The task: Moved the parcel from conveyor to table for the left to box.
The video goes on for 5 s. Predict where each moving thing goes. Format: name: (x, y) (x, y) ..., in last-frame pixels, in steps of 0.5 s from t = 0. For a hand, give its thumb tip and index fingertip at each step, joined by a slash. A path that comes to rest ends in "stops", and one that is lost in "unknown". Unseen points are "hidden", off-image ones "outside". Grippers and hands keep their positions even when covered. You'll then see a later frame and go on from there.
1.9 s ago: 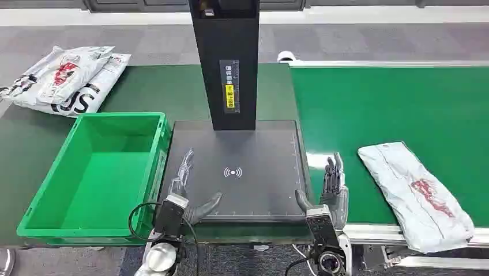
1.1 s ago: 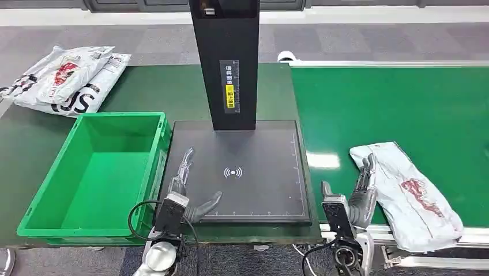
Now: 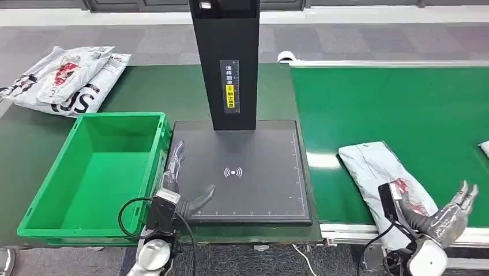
white mailer bag with red logo: (393, 195) (387, 194) (382, 192) (369, 180) (356, 168) (342, 156) (300, 151) (257, 146) (228, 147) (247, 166) (249, 172)
white mailer bag with red logo: (486, 150) (484, 153) (483, 157) (482, 162) (481, 167) (480, 172) (479, 175) (478, 178) (476, 181) (473, 185) (470, 187)
left robot hand: (213, 185)/(183, 141) (212, 183)/(180, 140) (212, 184)/(180, 140) (211, 183)/(180, 139) (211, 183)/(179, 139) (211, 182)/(179, 138) (211, 179)/(179, 136) (212, 177)/(179, 134) (211, 176)/(178, 133) (204, 182)/(170, 140) (201, 185)/(166, 142)
right robot hand: (402, 192)/(475, 186) (384, 213)/(441, 203) (380, 226)/(423, 211) (375, 211)/(410, 199) (370, 195)/(397, 187) (365, 180)/(384, 175) (328, 171)/(344, 162) (290, 162)/(304, 150) (264, 161)/(275, 145) (280, 182)/(293, 164) (289, 177)/(323, 139)

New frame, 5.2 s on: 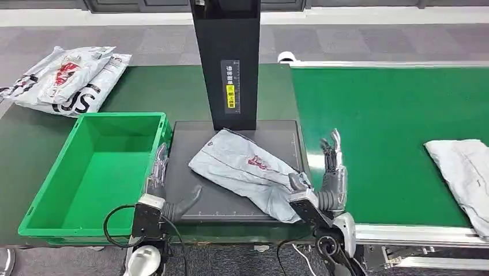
white mailer bag with red logo: (251, 174) (251, 174) (251, 174) (251, 174) (251, 174) (251, 174) (251, 175) (240, 172) (229, 169) (190, 117) (151, 64)
white mailer bag with red logo: (469, 188) (466, 188) (463, 188) (459, 188) (456, 188) (452, 188) (449, 188) (445, 188) (438, 188) (431, 188) (424, 188)
left robot hand: (200, 186)/(165, 143) (201, 184)/(167, 142) (222, 180)/(196, 135) (263, 182)/(259, 134) (281, 188)/(284, 146) (285, 190)/(283, 153) (281, 188)/(277, 158) (259, 184)/(258, 168) (249, 168)/(247, 153) (202, 119)/(189, 108) (155, 70)/(131, 63)
right robot hand: (293, 175)/(335, 130) (301, 172)/(352, 124) (328, 170)/(402, 119) (338, 167)/(419, 116) (338, 166)/(419, 116) (337, 166)/(418, 115) (341, 162)/(423, 113) (345, 159)/(427, 112) (347, 162)/(433, 113) (353, 170)/(442, 122) (360, 178)/(451, 132)

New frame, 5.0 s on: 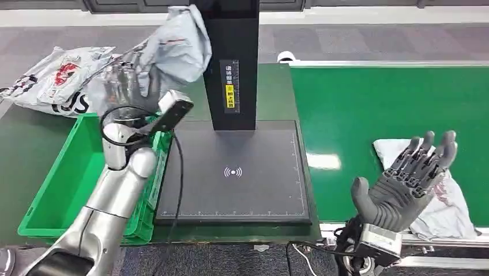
white mailer bag with red logo: (151, 64) (104, 111) (72, 152) (95, 168) (93, 180) (100, 176) (98, 178) (95, 181) stops
white mailer bag with red logo: (424, 188) (418, 188) (412, 188) (406, 188) (401, 188) (402, 191) (393, 190) (385, 188) (377, 187) (371, 187) (366, 186)
left robot hand: (155, 70)/(131, 63) (116, 104)/(98, 94) (93, 134)/(79, 120) (126, 148)/(112, 124) (150, 159)/(143, 126) (153, 149)/(141, 112) (161, 145)/(134, 104) (169, 142)/(127, 97) (178, 143)/(130, 96) (188, 146)/(140, 100) (192, 148)/(146, 100)
right robot hand: (360, 178)/(451, 132) (367, 186)/(461, 142) (372, 191)/(469, 149) (373, 187)/(470, 145) (368, 182)/(461, 141) (359, 181)/(444, 140) (348, 175)/(423, 140) (337, 169)/(401, 140) (344, 171)/(407, 148) (364, 178)/(431, 163) (371, 204)/(426, 194)

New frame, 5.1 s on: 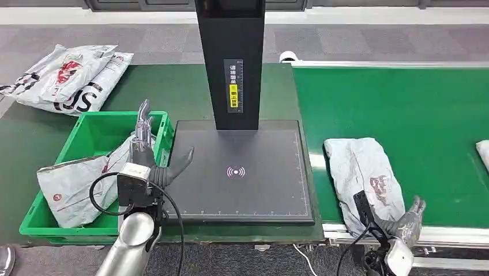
white mailer bag with red logo: (364, 186) (358, 184) (352, 179) (348, 167) (352, 161) (317, 124) (271, 78) (242, 131) (233, 154) (230, 156) (230, 156)
white mailer bag with red logo: (485, 156) (484, 162) (483, 168) (482, 173) (480, 178) (478, 182) (477, 185) (474, 186) (471, 187) (468, 187) (464, 187)
left robot hand: (193, 148)/(147, 100) (191, 149)/(145, 100) (191, 149)/(144, 99) (190, 149)/(143, 98) (190, 149)/(143, 98) (192, 142)/(143, 90) (195, 133)/(144, 82) (191, 128)/(141, 77) (188, 131)/(138, 81) (185, 137)/(134, 88) (204, 152)/(167, 101)
right robot hand: (372, 210)/(423, 201) (368, 214)/(404, 207) (368, 200)/(387, 197) (362, 175)/(378, 172) (364, 168)/(382, 163) (321, 137)/(336, 126) (265, 99)/(278, 81) (226, 147)/(235, 125) (218, 169)/(232, 135) (227, 166)/(254, 116) (289, 159)/(352, 98)

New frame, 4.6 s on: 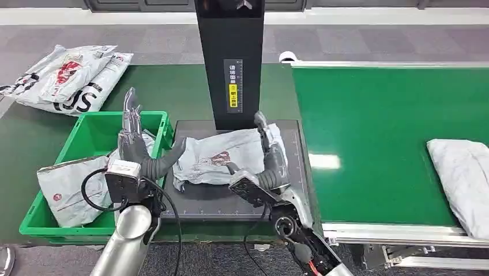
white mailer bag with red logo: (230, 156) (230, 156) (230, 156) (230, 156) (228, 155) (223, 154) (218, 153) (206, 89) (135, 65) (118, 101) (119, 143)
white mailer bag with red logo: (467, 187) (463, 187) (460, 187) (456, 187) (452, 188) (449, 188) (445, 188) (441, 188) (437, 188) (432, 188) (428, 188)
left robot hand: (184, 138)/(134, 88) (209, 156)/(176, 104) (243, 162)/(247, 122) (245, 156)/(241, 129) (240, 155)/(234, 138) (230, 156)/(225, 145) (224, 155)/(218, 145) (203, 103)/(187, 94) (137, 80)/(117, 67) (123, 111)/(108, 98) (127, 147)/(117, 133)
right robot hand: (230, 164)/(259, 114) (303, 158)/(375, 95) (322, 150)/(404, 88) (327, 141)/(411, 79) (331, 137)/(415, 75) (333, 136)/(417, 74) (333, 136)/(417, 75) (334, 146)/(418, 88) (344, 160)/(430, 105) (348, 163)/(436, 109) (350, 162)/(440, 108)

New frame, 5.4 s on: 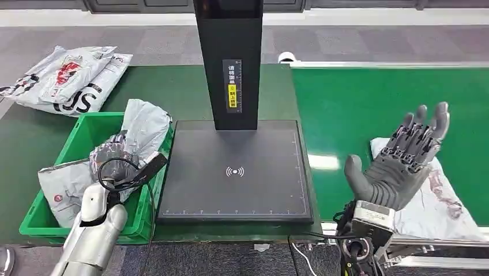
white mailer bag with red logo: (423, 188) (418, 188) (412, 188) (406, 188) (399, 188) (391, 187) (385, 187) (378, 186) (370, 184) (368, 187) (363, 187)
left robot hand: (136, 156)/(125, 132) (130, 155)/(113, 116) (126, 137)/(78, 101) (119, 121)/(45, 90) (136, 121)/(65, 92) (190, 136)/(136, 86) (190, 140)/(137, 90) (190, 144)/(138, 94) (189, 144)/(137, 94) (189, 141)/(137, 90) (189, 136)/(134, 83)
right robot hand: (353, 156)/(443, 103) (351, 156)/(438, 103) (348, 154)/(434, 102) (341, 153)/(426, 102) (350, 164)/(432, 126) (395, 188)/(474, 175) (390, 211)/(449, 199) (384, 223)/(428, 211) (372, 191)/(421, 176) (362, 163)/(409, 146) (364, 155)/(393, 140)

